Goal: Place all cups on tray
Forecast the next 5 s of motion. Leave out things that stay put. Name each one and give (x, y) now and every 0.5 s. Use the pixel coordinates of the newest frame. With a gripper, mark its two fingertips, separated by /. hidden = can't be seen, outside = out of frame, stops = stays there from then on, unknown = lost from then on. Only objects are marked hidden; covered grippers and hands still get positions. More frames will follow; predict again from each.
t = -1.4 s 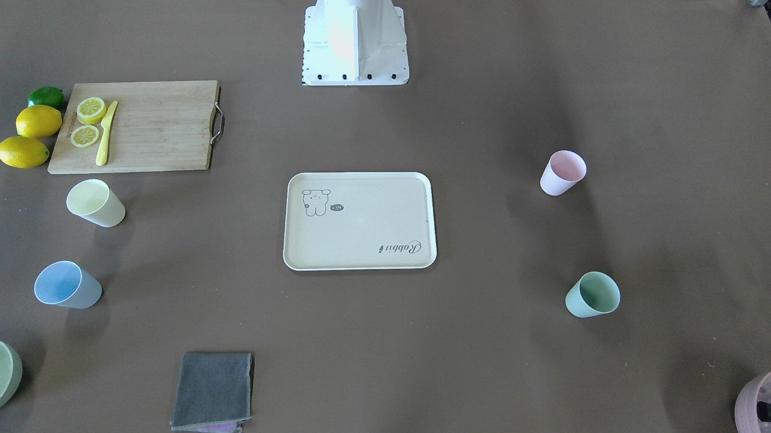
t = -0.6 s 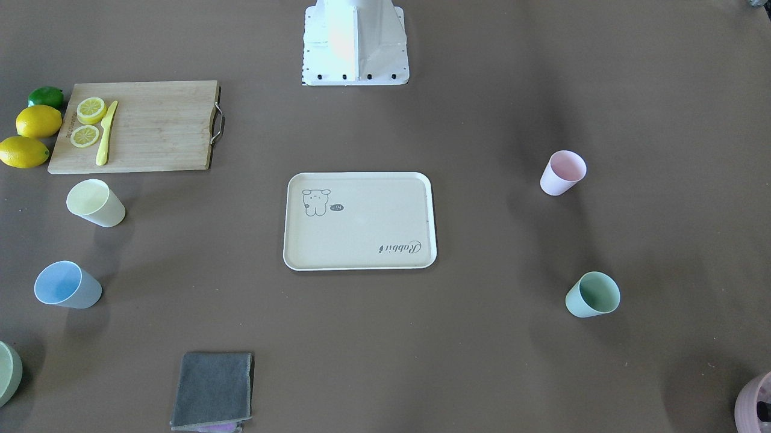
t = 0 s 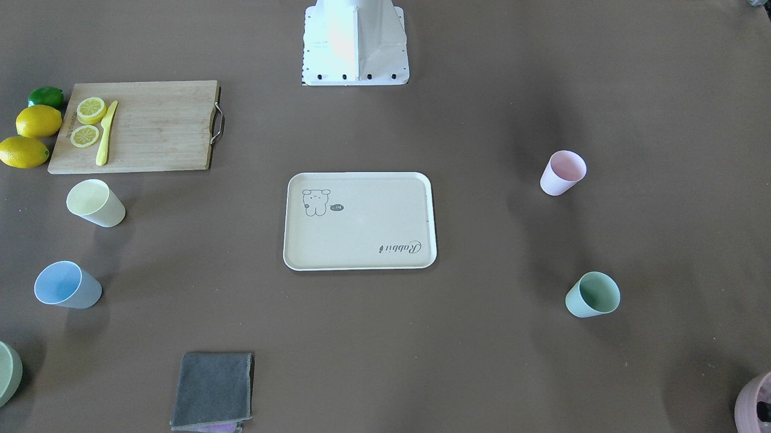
green cup: (593, 295) (593, 295) (593, 295) (593, 295) (593, 295) (593, 295) (591, 294) (589, 292) (584, 289) (526, 274) (469, 257)
robot's left gripper: outside outside outside outside outside/(731, 225) (682, 290)/(633, 279) (656, 301)/(612, 290) (630, 298)/(595, 289) (601, 295)/(599, 295) (561, 286)/(560, 286) (472, 258)/(470, 258)
robot's right gripper: outside outside outside outside (28, 212)/outside (52, 215)/outside stops

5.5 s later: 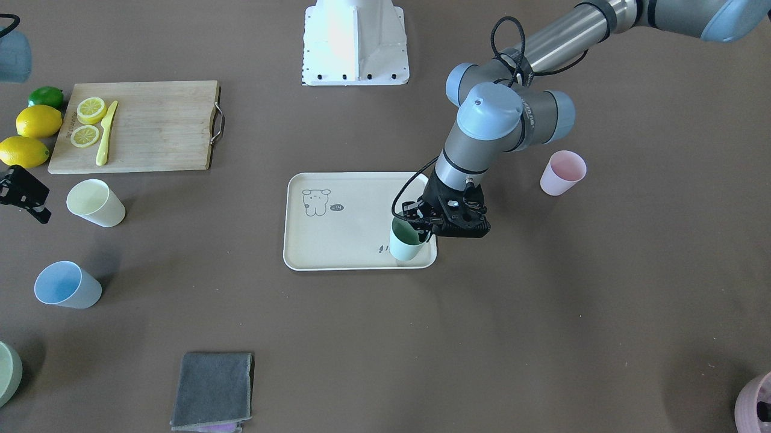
pink cup: (563, 172) (563, 172) (563, 172) (563, 172) (563, 172) (563, 172) (558, 173) (543, 175) (485, 176) (428, 176) (406, 180)
robot's left gripper: (424, 238)/(423, 238) (432, 236)/(412, 234) (493, 226)/(450, 219) (586, 191)/(542, 180) (622, 186)/(579, 175) (612, 188)/(572, 176) (594, 184)/(560, 173) (561, 184)/(559, 183) (497, 187)/(495, 187) (433, 182)/(431, 182) (428, 189)/(412, 186)

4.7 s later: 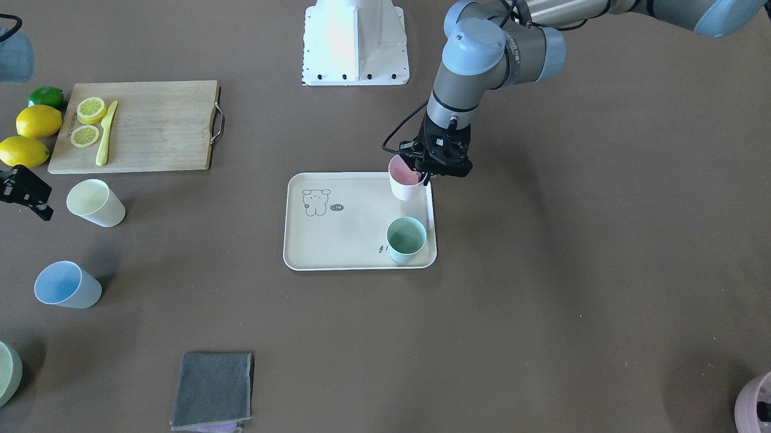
blue cup: (67, 285) (67, 285) (68, 285) (68, 285) (70, 285) (126, 275) (202, 256) (299, 226) (303, 234) (307, 241) (310, 242)
robot's left gripper: (424, 183)/(423, 183) (440, 191)/(408, 185) (526, 211)/(480, 199) (560, 218)/(513, 205) (567, 220)/(520, 207) (582, 224)/(534, 210) (605, 228)/(556, 214) stops
robot's right gripper: (50, 215)/outside (58, 233)/(2, 238) (64, 267)/(9, 272) (58, 275)/(6, 282) (69, 281)/(45, 284) (83, 283)/(81, 283) (197, 259)/(195, 259) (291, 223)/(290, 223) (297, 229)/(292, 228) (303, 233)/(270, 232) (217, 211)/(168, 215)

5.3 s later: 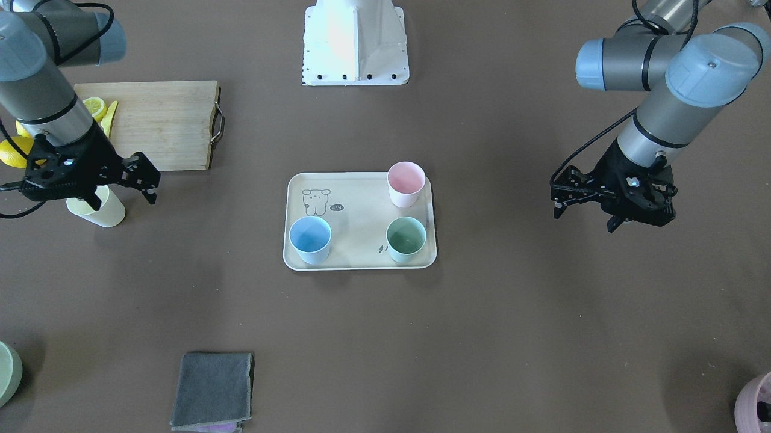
pale yellow cup: (95, 203) (95, 203) (95, 203) (95, 203) (127, 205) (163, 207) (252, 201) (303, 197) stops
robot's left gripper: (606, 228)/(557, 215) (606, 228)/(557, 215) (605, 228)/(556, 215) (604, 227)/(555, 215) (601, 227)/(552, 215) (600, 228)/(552, 215) (600, 228)/(552, 215) (600, 228)/(551, 215) (600, 227)/(551, 214) (669, 221)/(617, 208) outside
robot's right gripper: (158, 200)/(108, 206) (84, 192)/(31, 200) (80, 199)/(30, 205) (101, 207)/(58, 212) (104, 204)/(73, 208) (124, 208)/(123, 208) (236, 202)/(234, 201) (300, 189)/(289, 188) (298, 193)/(258, 190) (152, 217)/(95, 221) outside

